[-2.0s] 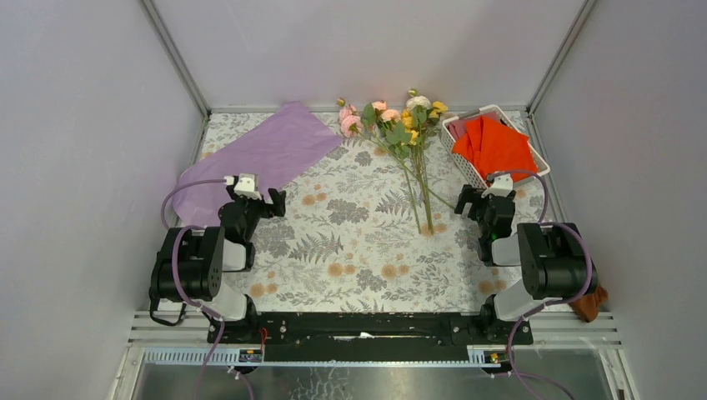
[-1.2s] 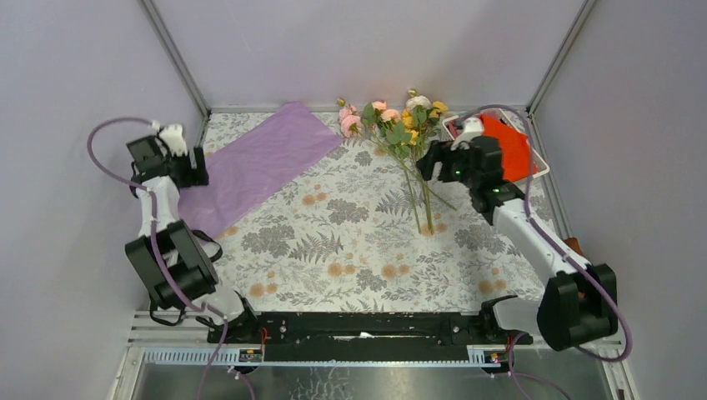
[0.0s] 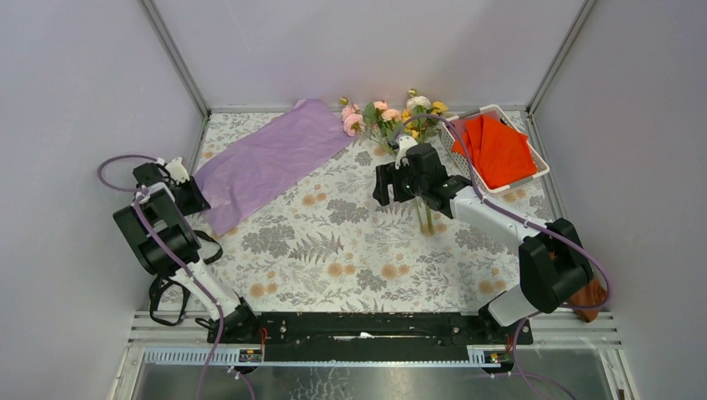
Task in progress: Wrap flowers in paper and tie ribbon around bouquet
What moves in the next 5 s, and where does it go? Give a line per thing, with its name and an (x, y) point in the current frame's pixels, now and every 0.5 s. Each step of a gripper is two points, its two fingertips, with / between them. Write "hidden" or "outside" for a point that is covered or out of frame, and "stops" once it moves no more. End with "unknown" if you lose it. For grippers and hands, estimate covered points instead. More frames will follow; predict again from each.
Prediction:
pink and purple wrapping paper: (271, 164) (281, 157) (331, 182) (353, 191) (358, 195) (359, 198) (360, 205) stops
robot's left gripper: (204, 206)/(208, 204) (229, 182)/(229, 182) (335, 223)/(335, 223) (343, 278)/(343, 278) (341, 279)/(341, 279) (341, 284)/(341, 284) (337, 285)/(337, 285) stops
robot's right gripper: (374, 195)/(395, 188) (370, 195)/(391, 188) (379, 173)/(402, 171) (377, 186)/(401, 186) (361, 201)/(378, 200) (370, 207)/(374, 207) (367, 195)/(384, 192) (361, 185)/(380, 181) (365, 178)/(382, 177) (373, 182)/(385, 183) (383, 180)/(394, 181)

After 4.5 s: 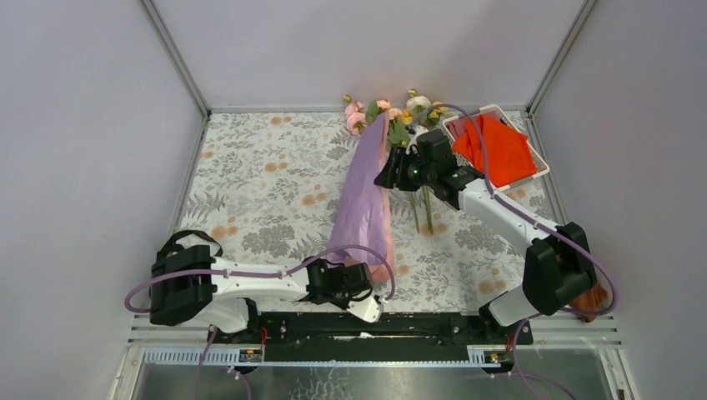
pink and purple wrapping paper: (363, 203) (364, 203) (364, 203) (347, 211) (331, 219) (323, 222) (315, 219) (299, 206) (299, 211) stops
robot's left gripper: (336, 286)/(336, 286) (336, 286)/(336, 286) (336, 286)/(336, 286) (343, 201)/(346, 237) (305, 172)/(327, 199) (284, 164)/(309, 169) (276, 189)/(279, 189) (237, 171)/(237, 171) (240, 178)/(240, 178) (229, 179)/(229, 179) (230, 178)/(230, 178)
robot's right gripper: (375, 181)/(387, 182) (383, 180)/(394, 181) (382, 187)/(384, 187) (360, 173)/(360, 173) (342, 175)/(342, 175) (350, 188)/(350, 188) (357, 191)/(357, 191) (378, 196)/(378, 196) (411, 181)/(419, 182) (402, 181)/(410, 181) (408, 183)/(408, 183)

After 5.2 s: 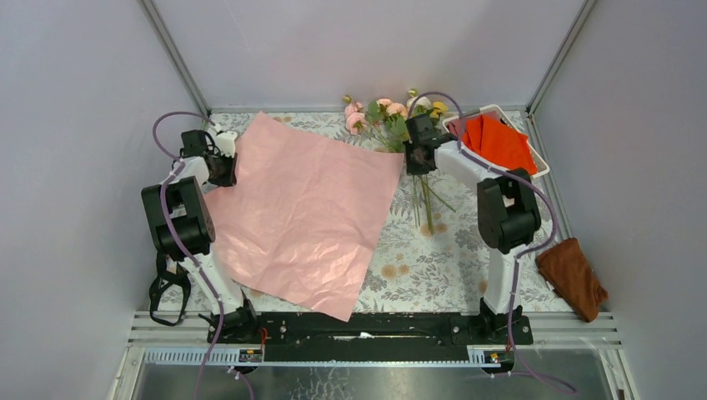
pink and purple wrapping paper: (298, 212) (322, 214) (325, 216) (328, 218) (329, 221) (329, 221) (329, 221) (329, 221) (329, 221) (329, 221) (336, 220)
peach flower stem: (400, 155) (376, 89) (345, 132) (315, 176) (309, 188) (309, 188) (309, 188) (309, 188) (309, 188) (309, 188) (321, 189)
pink flower stem: (394, 151) (394, 151) (394, 151) (394, 151) (394, 151) (395, 149) (395, 148) (395, 147) (405, 133) (417, 114) (384, 117)
yellow flower stem: (423, 161) (427, 161) (429, 161) (429, 161) (431, 161) (437, 157) stops
white flower stem: (422, 154) (425, 154) (427, 154) (429, 154) (431, 154) (436, 151) stops
robot's left gripper: (235, 180)/(235, 180) (267, 177)/(267, 177) (268, 178)/(268, 178) (265, 179)/(265, 179) (265, 185)/(265, 185) (264, 185)/(264, 185) (264, 185)/(264, 185) (263, 186)/(263, 186) (263, 186)/(263, 186) (264, 186)/(264, 186) (280, 179)/(280, 179)
robot's right gripper: (413, 173)/(413, 173) (382, 137)/(382, 137) (318, 204)/(329, 202) (421, 152)/(431, 153) (428, 156)/(434, 156) (436, 149)/(441, 149) (439, 151)/(444, 150) (406, 139)/(421, 135) (394, 145)/(399, 143) (413, 112)/(413, 112) (337, 103)/(337, 103)

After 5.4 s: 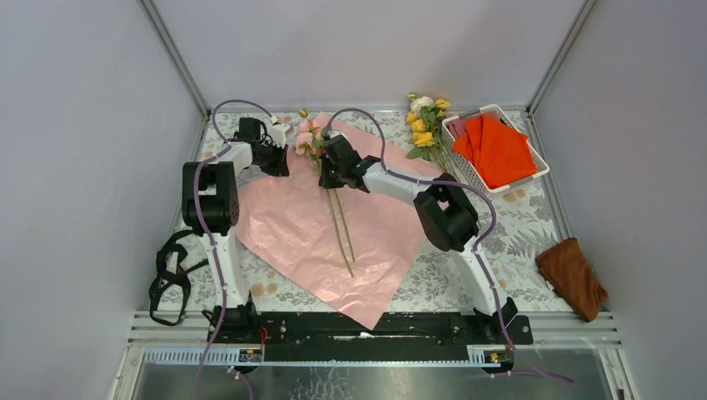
pink and purple wrapping paper: (340, 217) (343, 214) (344, 214) (344, 214) (344, 214) (344, 214) (344, 214) (345, 217) (349, 224) (353, 231) (353, 232)
peach flower stem: (328, 188) (330, 182) (331, 181) (331, 181) (331, 181) (331, 181) (331, 181) (335, 183) (344, 188) (353, 194) (355, 194)
pink flower stem: (325, 189) (307, 183) (299, 182) (299, 182) (299, 182) (295, 180) (289, 176) (290, 174) (303, 176) (316, 178) (319, 178)
yellow flower stem: (441, 159) (441, 159) (441, 159) (441, 159) (439, 145) (405, 150) (353, 167) (328, 179) (339, 185) (350, 191) (352, 192)
robot's left gripper: (287, 173)/(287, 173) (270, 161)/(290, 166) (252, 150)/(277, 158) (263, 169)/(286, 177) (264, 172)/(287, 180) (268, 172)/(289, 174) (276, 181)/(291, 176) (284, 172)/(296, 168) (306, 173)/(306, 173) (318, 180)/(318, 180) (317, 186)/(325, 185)
robot's right gripper: (322, 183)/(322, 183) (313, 161)/(330, 158) (428, 153)/(439, 151) (442, 170)/(448, 168) (447, 162)/(449, 161) (382, 122)/(385, 122) (325, 182)/(331, 182) (337, 182)/(351, 181) (343, 190)/(353, 190) (404, 164)/(420, 165) (439, 165)/(453, 164)

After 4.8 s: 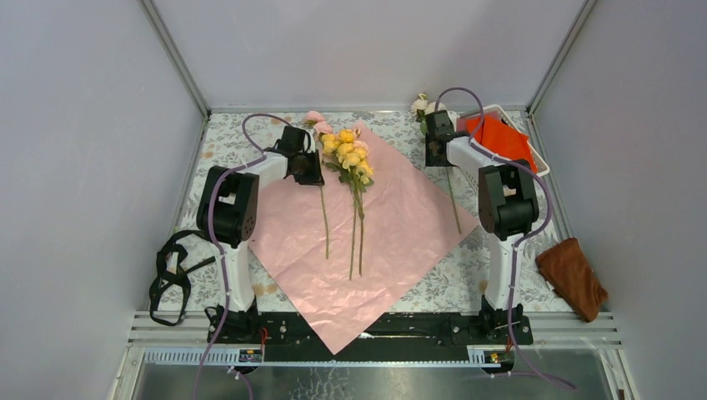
pink and purple wrapping paper: (353, 232) (353, 232) (353, 232) (353, 232) (353, 232) (353, 229) (353, 225) (353, 219) (353, 211) stops
white flower stem: (441, 156) (439, 155) (415, 117) (362, 170) (340, 192) (339, 192) (339, 191) (339, 190) (338, 187) stops
robot's left gripper: (319, 183)/(323, 182) (308, 183)/(325, 183) (288, 179)/(306, 188) (276, 196)/(294, 205) (279, 211)/(294, 223) (281, 211)/(296, 224) (281, 212)/(296, 225) (300, 227)/(304, 253) (317, 254)/(315, 281) (329, 262)/(329, 262) (327, 243)/(327, 243)
robot's right gripper: (436, 163)/(453, 163) (446, 163)/(446, 163) (412, 135)/(412, 135) (347, 200)/(347, 200) (339, 234)/(348, 217) (365, 340)/(353, 319) (351, 325)/(349, 321) (354, 288)/(354, 288) (353, 265)/(353, 265) (357, 258)/(359, 250) (372, 243)/(374, 242)

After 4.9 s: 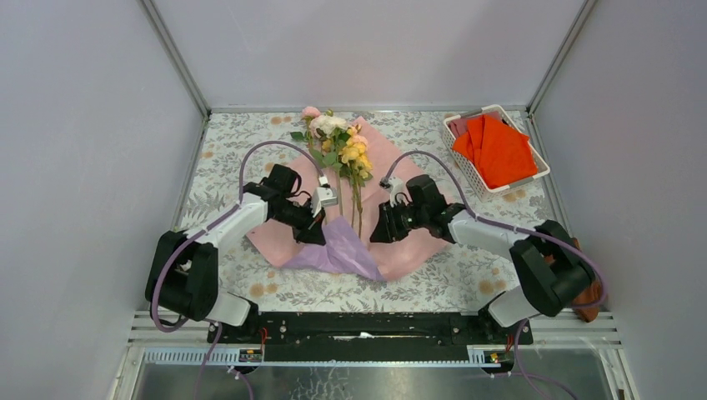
robot's left gripper: (327, 244)/(327, 244) (322, 227)/(322, 227) (323, 229)/(323, 229) (322, 228)/(322, 229) (300, 249)/(303, 269) (302, 254)/(302, 254) (294, 224)/(300, 237) (327, 236)/(328, 244) (306, 253)/(307, 258) (284, 251)/(286, 256) (318, 242)/(319, 246)
robot's right gripper: (371, 239)/(374, 238) (386, 252)/(386, 252) (363, 257)/(373, 246) (370, 267)/(371, 267) (379, 263)/(379, 263) (389, 258)/(389, 258) (391, 256)/(391, 256) (390, 250)/(390, 250) (389, 250)/(389, 250) (389, 249)/(389, 249) (388, 242)/(396, 240)

